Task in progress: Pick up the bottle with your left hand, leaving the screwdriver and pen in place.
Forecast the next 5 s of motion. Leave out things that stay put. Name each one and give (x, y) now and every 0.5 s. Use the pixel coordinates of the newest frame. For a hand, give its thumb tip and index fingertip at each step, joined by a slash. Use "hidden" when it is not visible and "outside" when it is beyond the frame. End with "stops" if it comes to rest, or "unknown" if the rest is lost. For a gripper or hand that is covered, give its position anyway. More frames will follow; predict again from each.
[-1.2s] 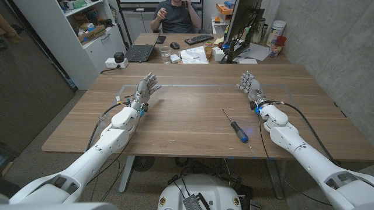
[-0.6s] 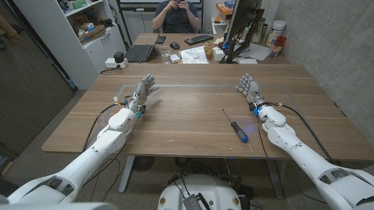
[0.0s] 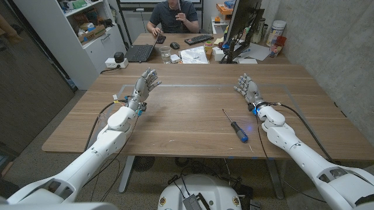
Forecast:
left robot hand: (161, 82)/(150, 68) (162, 78)/(149, 65) (157, 76)/(149, 61) (144, 74)/(137, 61) (134, 70)/(120, 60) (133, 78)/(111, 62) (130, 91)/(105, 71) (124, 104)/(96, 82) (114, 110)/(84, 92) (117, 114)/(91, 96) (121, 119)/(99, 101)
right robot hand: (234, 88)/(244, 74) (233, 88)/(243, 74) (231, 89)/(240, 76) (229, 90)/(238, 76) (226, 90)/(235, 76) (225, 90)/(233, 76) (223, 90)/(232, 76) (223, 90)/(231, 76) (223, 89)/(231, 75) stops

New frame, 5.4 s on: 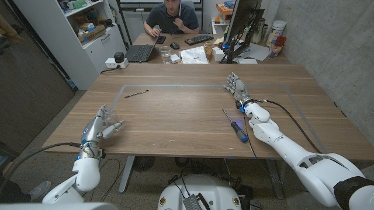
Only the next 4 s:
clear plastic bottle: (111, 120) (112, 116) (113, 112) (113, 107) (111, 100) (110, 93) (108, 87) (108, 83) (107, 78)
left robot hand: (123, 122)/(106, 105) (123, 115)/(107, 103) (123, 109)/(109, 100) (123, 102)/(110, 97) (121, 95)/(108, 90) (119, 87)/(107, 83) (116, 81)/(105, 76) (115, 76)/(102, 73) (113, 72)/(99, 70)

